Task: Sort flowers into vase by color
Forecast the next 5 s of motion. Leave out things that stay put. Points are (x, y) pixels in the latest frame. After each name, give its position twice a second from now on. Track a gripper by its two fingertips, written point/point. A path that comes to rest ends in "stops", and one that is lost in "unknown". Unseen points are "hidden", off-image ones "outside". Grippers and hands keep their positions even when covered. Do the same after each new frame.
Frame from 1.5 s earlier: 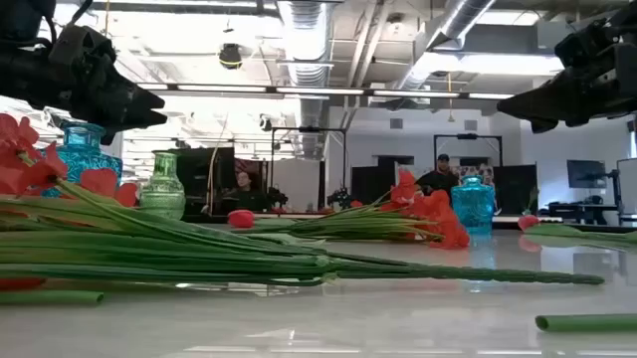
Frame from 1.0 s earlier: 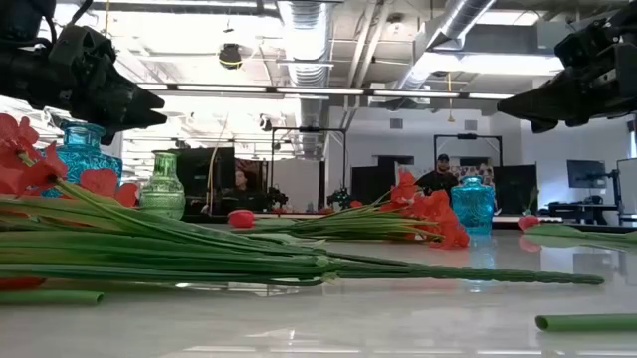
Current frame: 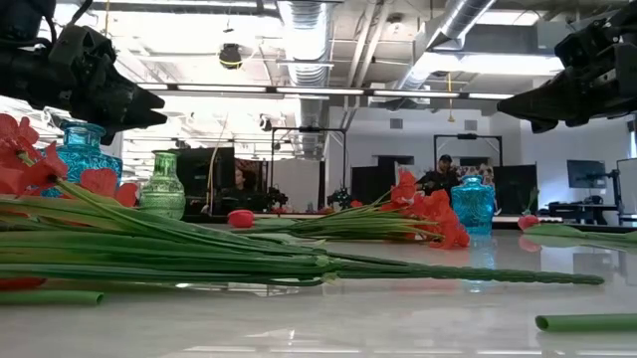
wide blue glass vase: (82, 177) (75, 177) (69, 176) (63, 176) stops
robot's left gripper: (164, 121)/(162, 108) (164, 121)/(162, 108) (160, 120)/(158, 95) (165, 67)/(159, 45) (160, 16)/outside outside outside outside outside outside outside
robot's right gripper: (499, 114)/(497, 116) (499, 114)/(497, 116) (499, 114)/(497, 115) (491, 95)/(490, 98) (479, 48)/(478, 51) (486, 35)/(482, 40) (557, 77)/(522, 85) (634, 47)/(574, 76) outside outside outside

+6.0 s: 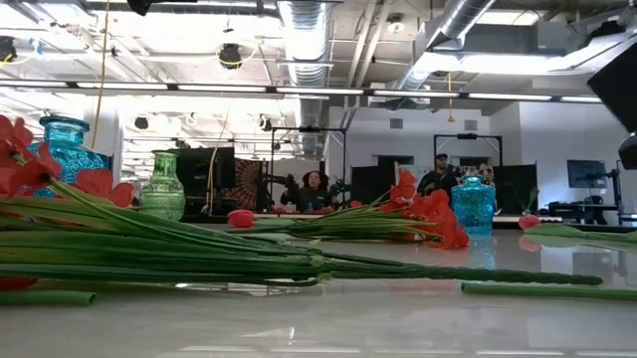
orange tulip: (577, 292) (547, 115) (548, 144) (553, 202) (556, 240) (557, 256) (557, 256) (557, 256) (557, 256) (559, 257) (564, 167)
robot's left gripper: outside outside outside outside (197, 2)/outside (196, 3)/outside (196, 4)/outside (195, 7)/outside (191, 15)/outside stops
robot's right gripper: outside outside (570, 151)/(571, 152) (555, 198)/(555, 205) (552, 142)/(497, 168) (533, 170)/(473, 156) (525, 175)/(481, 157) (531, 224)/(503, 217) (565, 275)/(541, 274) (575, 290)/(574, 290) outside

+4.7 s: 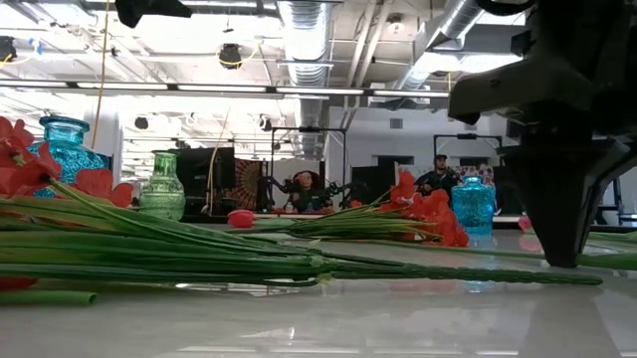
orange tulip: (560, 259) (566, 105) (507, 66) (432, 54) (416, 57) (438, 68) (447, 76) (449, 87) (452, 101) (456, 107) (453, 116)
robot's left gripper: (191, 14)/outside (194, 7)/outside (194, 5)/outside (194, 2)/outside stops
robot's right gripper: (585, 275)/(583, 275) (635, 43)/(634, 43) (469, 30)/(468, 30) (381, 14)/(381, 14) (423, 49)/(423, 49) (446, 75)/(446, 75) (447, 79)/(447, 79) (444, 90)/(444, 91) (455, 109)/(455, 109) (455, 112)/(458, 113) (456, 116)/(459, 117)

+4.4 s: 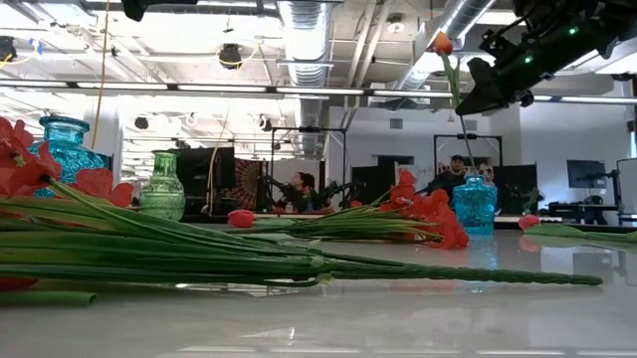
orange tulip: (457, 105) (454, 114) (450, 122) stops
robot's left gripper: (197, 0)/outside (197, 0)/outside (197, 0)/outside outside (192, 5)/outside (179, 1)/outside outside outside outside outside outside
robot's right gripper: (455, 112)/(458, 113) (454, 113)/(457, 114) (460, 117)/(468, 119) (466, 91)/(473, 96) (462, 40)/(454, 53) outside/(418, 23) outside outside outside outside outside

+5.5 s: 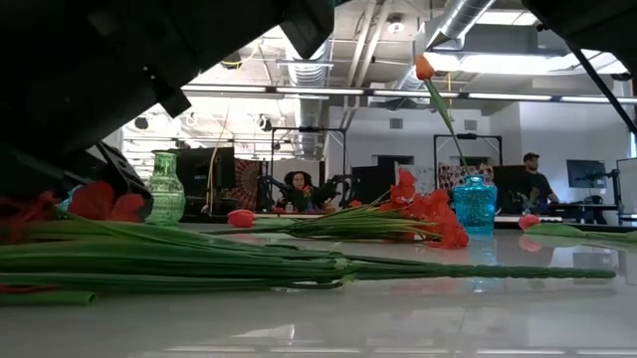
red flower bunch with long leaves: (189, 253) (176, 250) (146, 224) (139, 181) (152, 160) (164, 139) (134, 273) stops
robot's right gripper: outside outside outside outside outside outside outside outside outside outside/(31, 122) outside

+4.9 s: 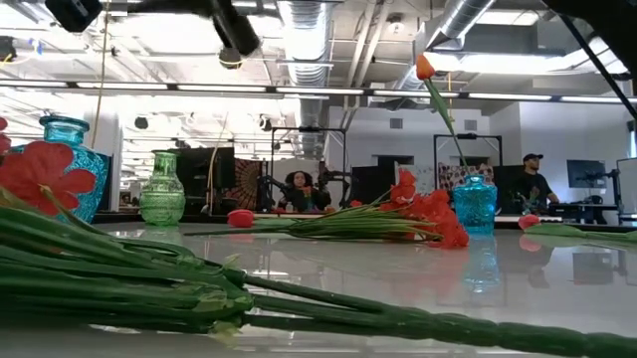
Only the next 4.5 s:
red tulip: hidden hidden hidden hidden hidden hidden hidden (8, 52) (22, 44) (50, 37)
robot's left gripper: outside outside outside outside outside outside outside outside (17, 34)/(17, 34) (62, 21)/(62, 21)
robot's right gripper: outside/(108, 12) outside outside/(40, 131) (83, 35)/(131, 72) (73, 2)/(126, 46) outside/(113, 38) outside/(100, 32) outside outside/(72, 15) outside/(75, 19)

